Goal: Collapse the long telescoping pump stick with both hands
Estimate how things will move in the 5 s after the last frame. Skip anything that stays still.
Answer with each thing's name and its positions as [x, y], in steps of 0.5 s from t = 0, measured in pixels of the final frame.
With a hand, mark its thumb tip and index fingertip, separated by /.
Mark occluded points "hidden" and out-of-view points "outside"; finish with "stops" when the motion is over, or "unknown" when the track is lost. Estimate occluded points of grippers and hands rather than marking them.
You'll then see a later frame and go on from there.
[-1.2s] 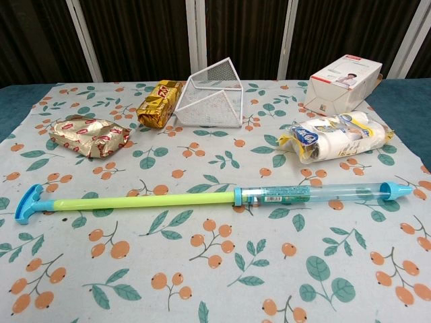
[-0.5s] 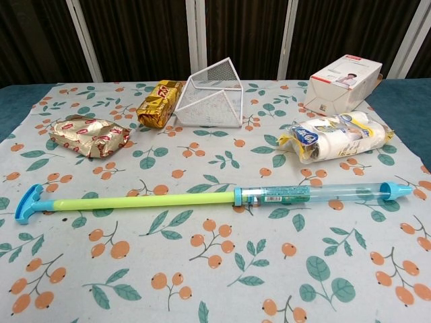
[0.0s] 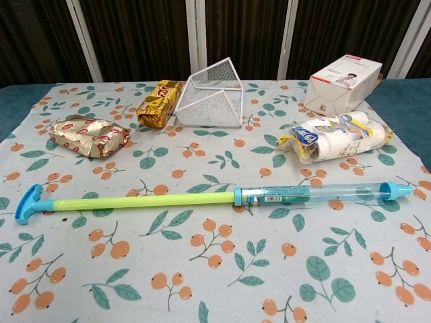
blue and green telescoping pump stick: [215, 198] [215, 198] [215, 198] [215, 198] [216, 198] [219, 196] [224, 188] [214, 184] [209, 184] [206, 184] [204, 184]
left robot hand: outside [0, 184]/[10, 160] [25, 198]/[33, 177] [51, 214]/[57, 196] [48, 218]/[52, 200] [53, 208]/[52, 194] [55, 192]/[55, 178] [45, 185]/[44, 171] [39, 185]/[37, 170] [36, 183]/[33, 168] [33, 181]/[31, 166]
right robot hand: outside outside outside outside outside outside outside [428, 194]/[402, 135] [415, 205]/[392, 157] [400, 207]/[383, 173] [387, 209]/[375, 186]

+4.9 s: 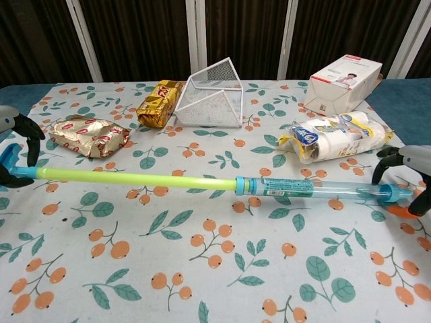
blue and green telescoping pump stick: [204, 183] [204, 186] [203, 182] [212, 174] [220, 174] [228, 175] [235, 175] [240, 174] [243, 179] [230, 190] [235, 179]
left robot hand: [34, 181]/[31, 166] [32, 182]/[30, 168] [30, 179]/[28, 164] [49, 177]/[49, 161] [69, 178]/[70, 163] [89, 178]/[89, 162] [107, 178]/[107, 163] [126, 181]/[126, 165] [138, 182]/[139, 164] [137, 182]/[148, 150] [71, 167]/[94, 114]
right robot hand: [387, 209]/[374, 184] [387, 211]/[379, 193] [389, 201]/[383, 187] [379, 191]/[373, 177] [369, 190]/[363, 176] [359, 194]/[353, 179] [352, 192]/[346, 177] [348, 190]/[342, 173] [346, 194]/[338, 172] [346, 199]/[325, 158] [387, 187]/[360, 129]

